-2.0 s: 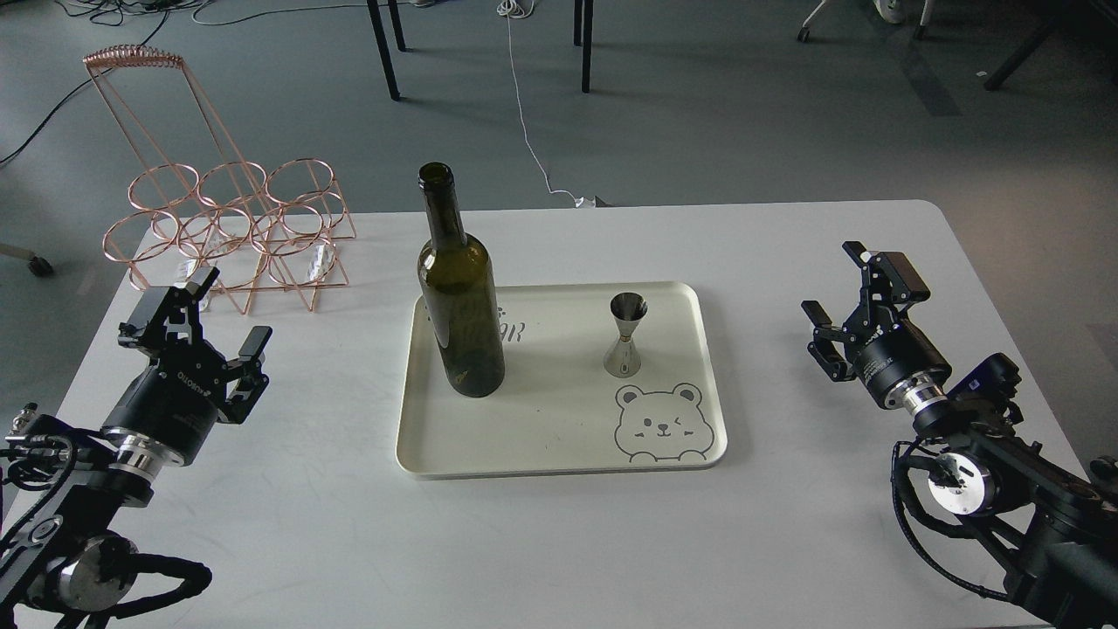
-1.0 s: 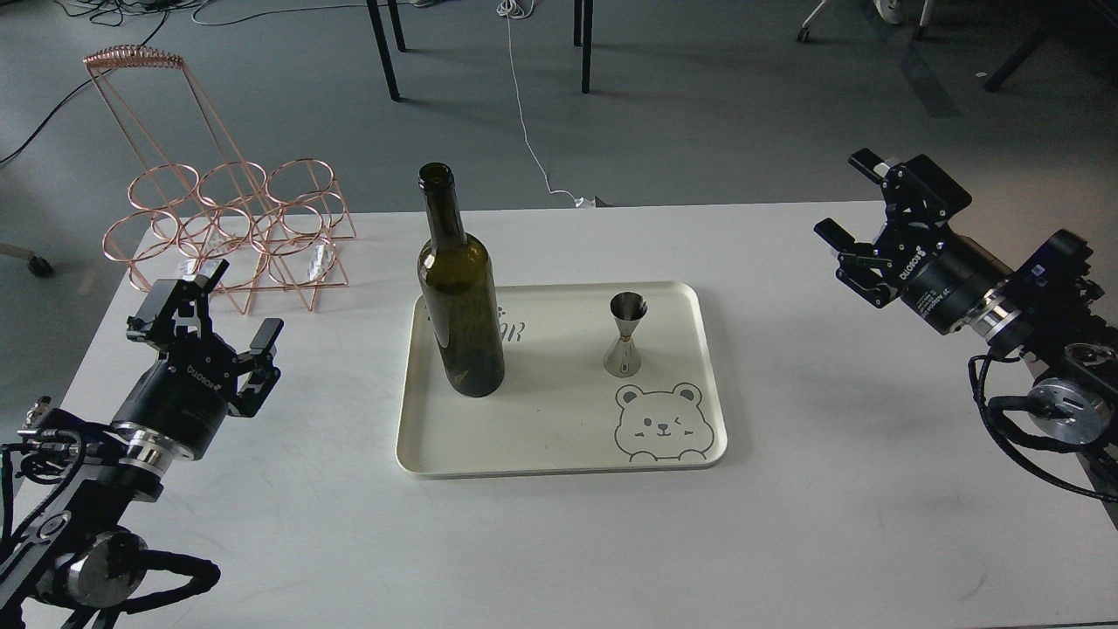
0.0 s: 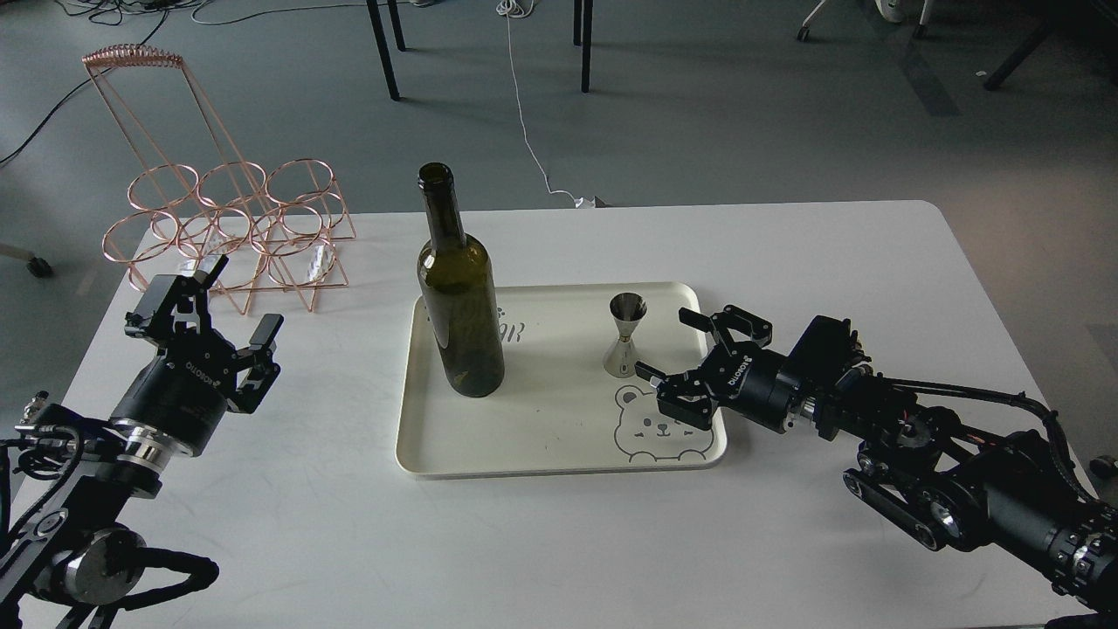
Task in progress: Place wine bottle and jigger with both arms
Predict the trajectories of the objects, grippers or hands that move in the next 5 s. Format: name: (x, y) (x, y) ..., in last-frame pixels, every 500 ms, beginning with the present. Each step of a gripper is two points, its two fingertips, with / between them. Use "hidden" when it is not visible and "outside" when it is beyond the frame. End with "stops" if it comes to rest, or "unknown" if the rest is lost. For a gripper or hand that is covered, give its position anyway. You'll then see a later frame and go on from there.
steel jigger: (625, 334) (625, 334) (618, 335) (613, 309) (774, 249) (826, 289) (856, 316) (855, 323) stops
robot's left gripper: (224, 260)/(279, 315) (222, 258)/(277, 313) (224, 257)/(280, 311) (224, 256)/(280, 311) (223, 253)/(279, 308) (226, 253)/(282, 308) (226, 253)/(283, 308) (226, 252)/(282, 307) (225, 250)/(282, 306) (220, 245)/(276, 301) (95, 171)/(181, 230)
robot's right gripper: (634, 367)/(671, 322) (605, 350)/(623, 328) (601, 335)/(614, 321) (597, 307)/(604, 301) (756, 233)/(765, 229) (834, 291)/(844, 287) (841, 302)/(853, 298) (837, 315)/(863, 307) (836, 333)/(892, 319) (894, 359)/(945, 353) (866, 176)/(847, 228)

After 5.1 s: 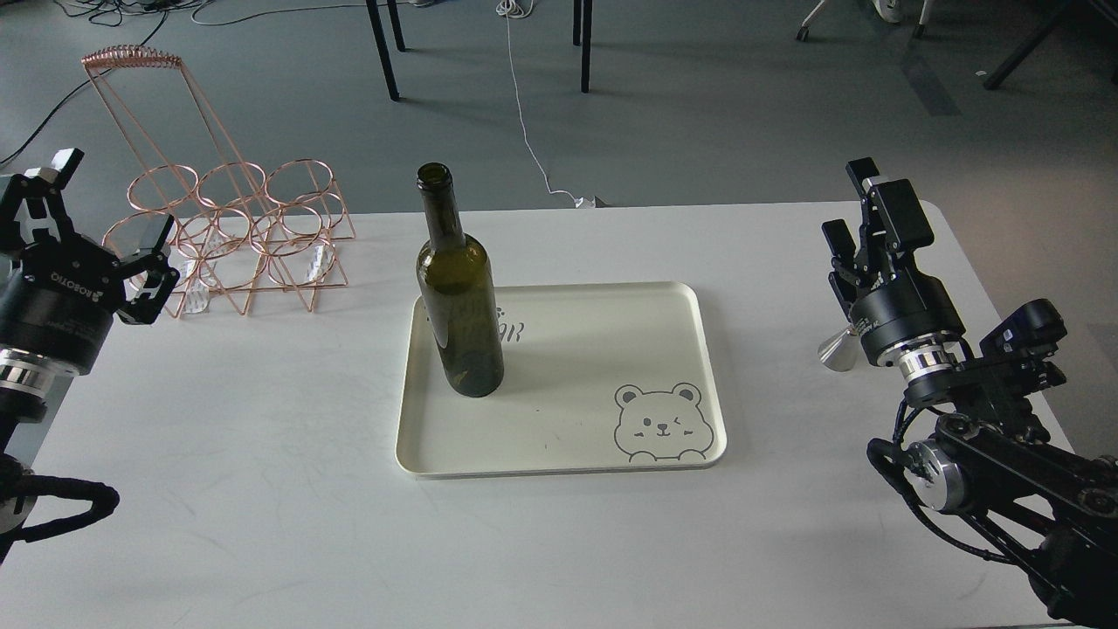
dark green wine bottle: (459, 294) (459, 294) (459, 294) (459, 294) (459, 294) (426, 245) (362, 152) (291, 94) (269, 114) (271, 121) (262, 122)
robot's left gripper: (72, 150)/(162, 209) (255, 207)/(258, 237) (372, 249)/(317, 203) (447, 228)/(395, 182) (501, 236)/(453, 190) (500, 205)/(492, 198) (443, 57)/(436, 49) outside outside outside outside
robot's right gripper: (859, 159)/(830, 216) (799, 201)/(756, 261) (801, 208)/(758, 267) (802, 208)/(759, 268) stops

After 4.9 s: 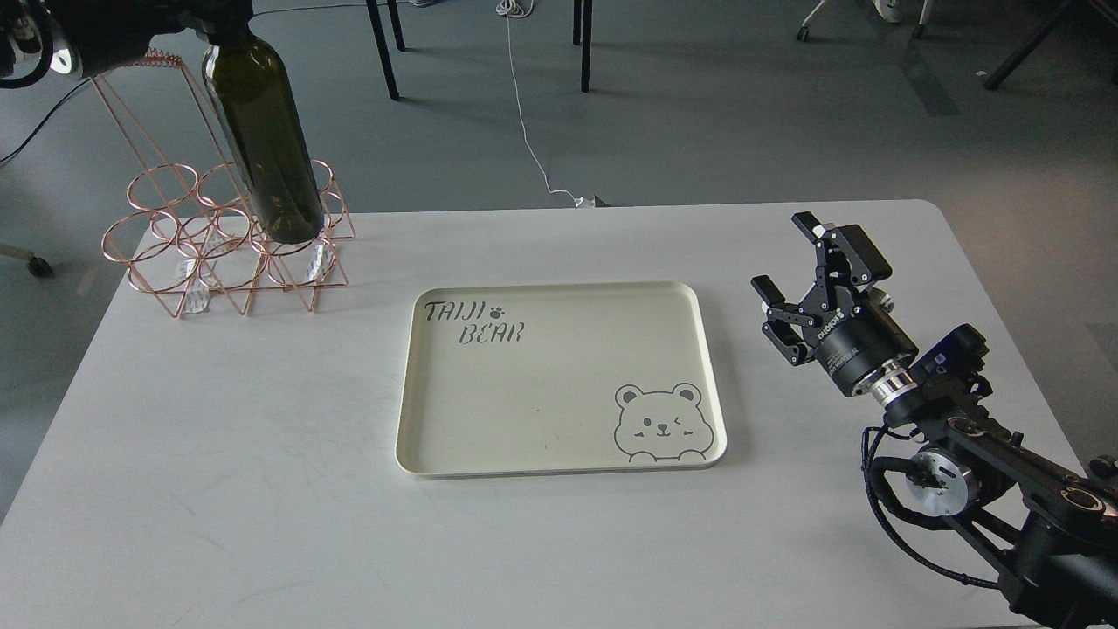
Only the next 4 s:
dark green wine bottle: (262, 121) (259, 133) (255, 145) (261, 168) (271, 188) (277, 203) stops
robot's left gripper: outside outside (257, 10)/(244, 5) (257, 39)/(242, 34) (265, 61)/(248, 57) (278, 93)/(249, 85) (290, 79)/(227, 65) outside (374, 41)/(414, 109)
robot's right gripper: (800, 217)/(760, 275) (804, 223)/(764, 281) (805, 227)/(765, 284) (803, 228)/(764, 285) (803, 228)/(763, 285) (803, 228)/(763, 286) (804, 229)/(764, 286) (800, 224)/(757, 281) (825, 189)/(765, 241)

